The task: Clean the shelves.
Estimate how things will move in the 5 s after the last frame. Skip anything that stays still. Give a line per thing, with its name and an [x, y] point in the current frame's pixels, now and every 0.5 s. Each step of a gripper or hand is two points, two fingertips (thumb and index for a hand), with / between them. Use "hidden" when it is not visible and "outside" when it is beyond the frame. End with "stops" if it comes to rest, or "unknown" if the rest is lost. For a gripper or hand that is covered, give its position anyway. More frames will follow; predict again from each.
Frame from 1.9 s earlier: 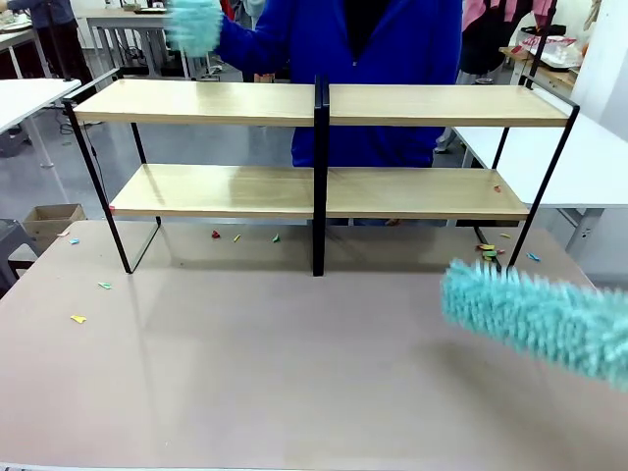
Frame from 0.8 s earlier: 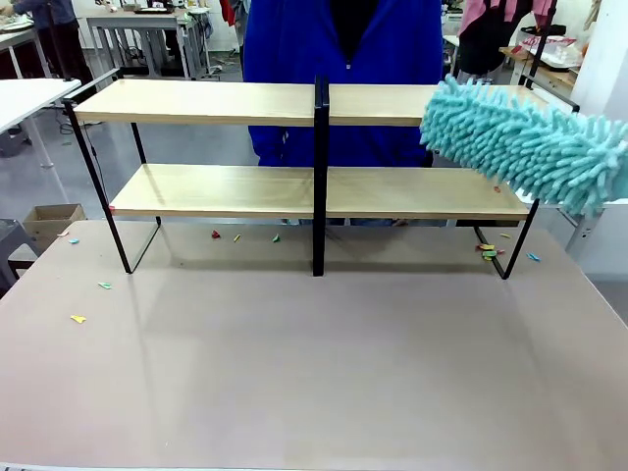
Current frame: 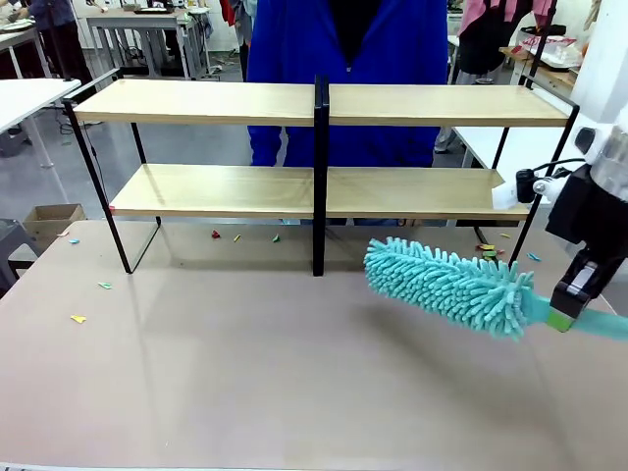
teal microfiber duster: [491, 293] [481, 297] [486, 283] [506, 287] [526, 292] [515, 289] [497, 284] [522, 266] [558, 244] [568, 240] [542, 260]
teal microfiber duster: hidden [257, 132] [295, 182] [269, 178] [244, 175] [286, 190] hidden hidden hidden hidden hidden
red paper scrap: [215, 235] [215, 235] [215, 235] [174, 230] [134, 225] [126, 224] stops
yellow paper scrap: [237, 237] [237, 237] [237, 237] [176, 235] [115, 232] [103, 232] stops
green paper scrap: [276, 238] [276, 238] [276, 238] [196, 235] [117, 232] [101, 232] stops
hand on the left: outside [239, 84]/[230, 90] [287, 143]/[281, 152] [271, 145]/[262, 150] [254, 146]/[243, 149] [278, 163]/[272, 168] [286, 209]/[281, 214] [287, 218]/[282, 224] [286, 218]/[281, 224] [286, 218]/[281, 224] outside
robot's right gripper: [562, 319]/[557, 324] [529, 318]/[524, 322] [525, 300]/[520, 303] [550, 307]/[544, 311] [570, 313]/[563, 316] [542, 309]/[535, 312] [524, 306]/[517, 309] [572, 304]/[565, 308] outside outside outside

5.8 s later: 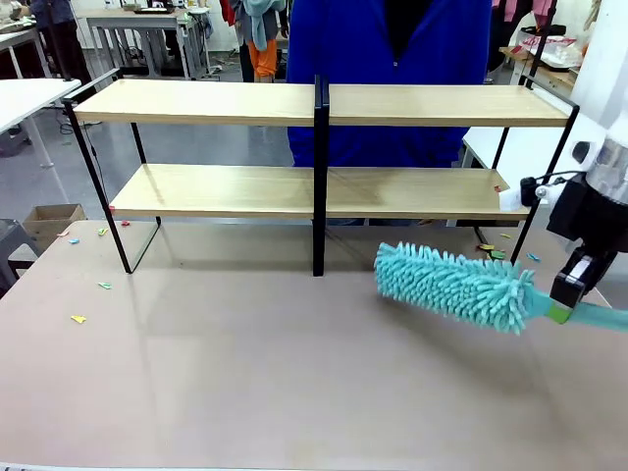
teal microfiber duster: [500, 293] [482, 275] [492, 277] [509, 280] [507, 272] [503, 266] [506, 266] [496, 266] [499, 268] [569, 283] [606, 284]
robot's right gripper: [560, 313]/[556, 317] [517, 288]/[511, 292] [526, 298]/[520, 301] [540, 306]/[534, 309] [531, 307]/[524, 310] [526, 286]/[520, 288] [533, 292]/[527, 295] [533, 281]/[527, 285] [518, 290]/[512, 294] outside outside

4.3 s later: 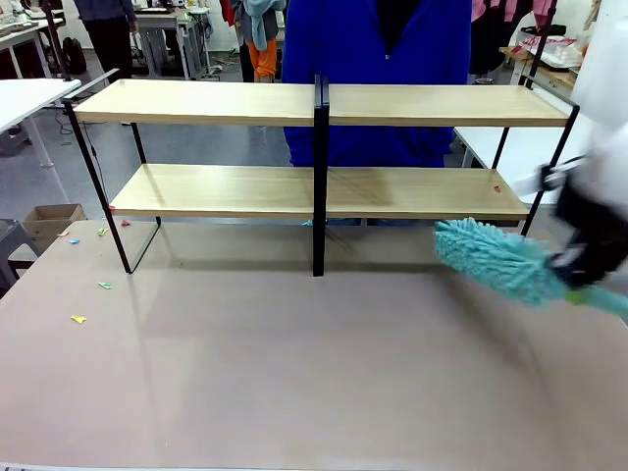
teal microfiber duster: [532, 273] [606, 289] [606, 275] [606, 165] [606, 56] [603, 41] [603, 41] [583, 100] [533, 249] [490, 365] [479, 361]
robot's left gripper: outside outside outside outside outside outside outside [14, 141]/[10, 111] [81, 260]/[101, 255] [186, 257]/[171, 280] [166, 251]/[154, 272]
robot's right gripper: [583, 297]/[576, 300] outside outside outside outside outside outside outside outside [579, 383]/[581, 386] [563, 345]/[565, 355]

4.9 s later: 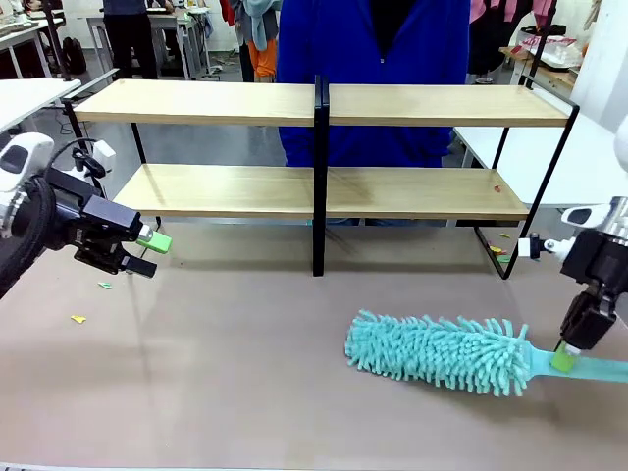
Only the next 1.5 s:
teal microfiber duster: [481, 358] [471, 370] stops
robot's right gripper: [562, 353]/[566, 366] [613, 262]/[597, 274] outside outside

